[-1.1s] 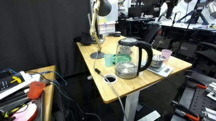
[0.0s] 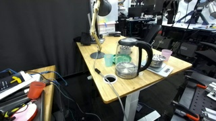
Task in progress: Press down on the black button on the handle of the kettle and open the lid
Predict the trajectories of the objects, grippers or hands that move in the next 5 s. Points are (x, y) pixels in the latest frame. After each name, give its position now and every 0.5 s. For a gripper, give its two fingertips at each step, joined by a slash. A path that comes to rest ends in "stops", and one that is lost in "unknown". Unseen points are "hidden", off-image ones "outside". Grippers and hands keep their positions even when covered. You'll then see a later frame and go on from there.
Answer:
robot gripper: (160, 23)/(170, 24) (160, 24)/(170, 25) (161, 28)/(170, 29) (162, 32)/(170, 33) (163, 36)/(170, 36) (161, 39)/(165, 39) (156, 42)/(159, 42) (152, 43)/(154, 43) (151, 43)/(154, 43) (152, 46)/(155, 46) (152, 49)/(155, 49)

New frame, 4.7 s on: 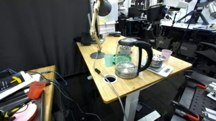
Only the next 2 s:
kettle lid: (128, 41) (131, 36) (135, 30) stops
robot gripper: (153, 47)/(155, 47) (151, 51)/(154, 51) (150, 55)/(153, 54) (153, 41)/(155, 41) (155, 24)/(158, 25)

